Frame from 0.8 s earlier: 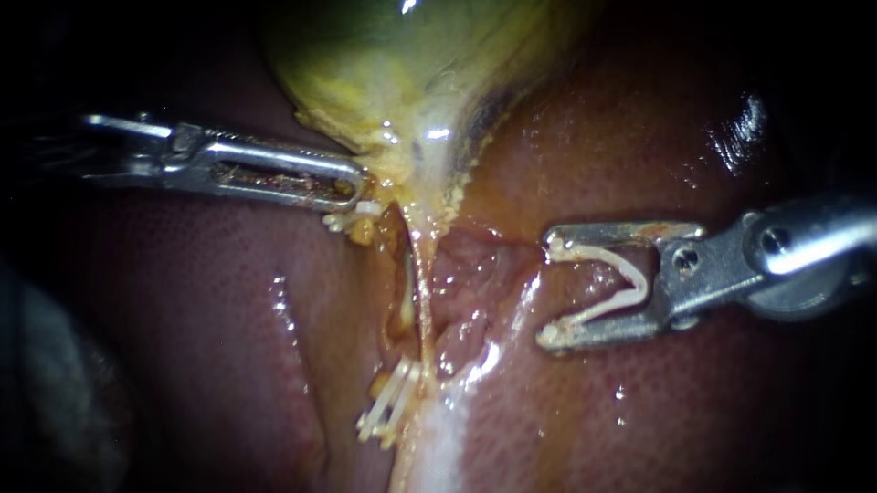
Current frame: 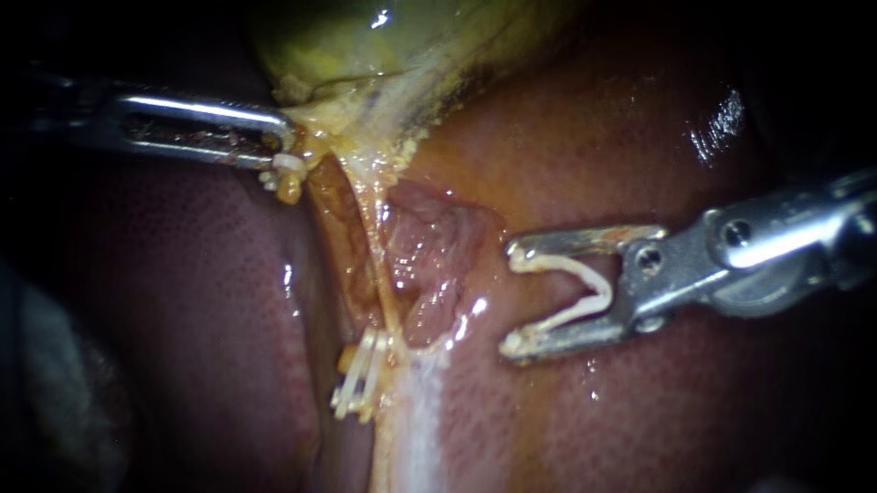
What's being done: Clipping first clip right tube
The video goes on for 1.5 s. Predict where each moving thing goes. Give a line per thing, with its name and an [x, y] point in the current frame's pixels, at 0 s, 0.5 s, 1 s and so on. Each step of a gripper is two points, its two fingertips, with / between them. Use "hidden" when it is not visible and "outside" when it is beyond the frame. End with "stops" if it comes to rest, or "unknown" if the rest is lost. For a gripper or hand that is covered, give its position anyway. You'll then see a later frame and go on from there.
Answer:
white surgical clip: [558, 301] [442, 317] [387, 344] [373, 379]
thin pale tissue tube: [381, 268] [384, 270] [378, 275] [366, 282]
right gripper: [508, 253]/[503, 349] [403, 277]/[386, 361] [347, 309]/[330, 389] [325, 346]/[314, 429]

